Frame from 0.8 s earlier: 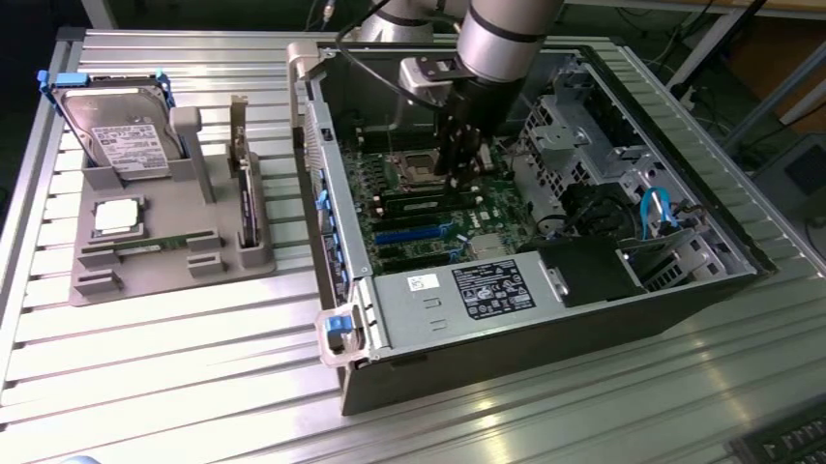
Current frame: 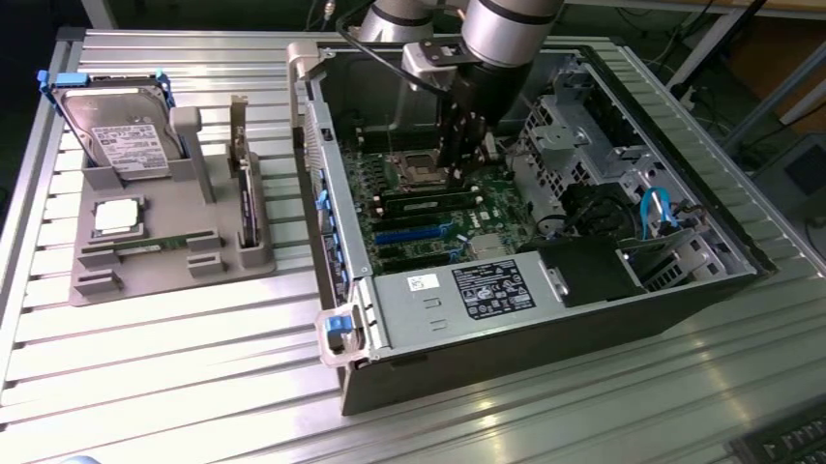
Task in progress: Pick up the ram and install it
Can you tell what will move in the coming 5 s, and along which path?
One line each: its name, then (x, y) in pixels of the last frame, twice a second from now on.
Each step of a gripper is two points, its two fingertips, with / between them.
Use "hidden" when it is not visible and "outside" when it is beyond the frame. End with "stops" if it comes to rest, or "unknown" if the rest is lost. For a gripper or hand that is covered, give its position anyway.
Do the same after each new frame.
black robot gripper: (441, 165)/(452, 186) (441, 165)/(452, 186) (441, 165)/(452, 186) (442, 168)/(450, 183) (444, 174)/(447, 178) (450, 174)/(453, 178) (461, 174)/(463, 178) (474, 173)/(476, 177) (478, 174)/(480, 178) (475, 178)/(478, 182) (471, 186)/(474, 190)

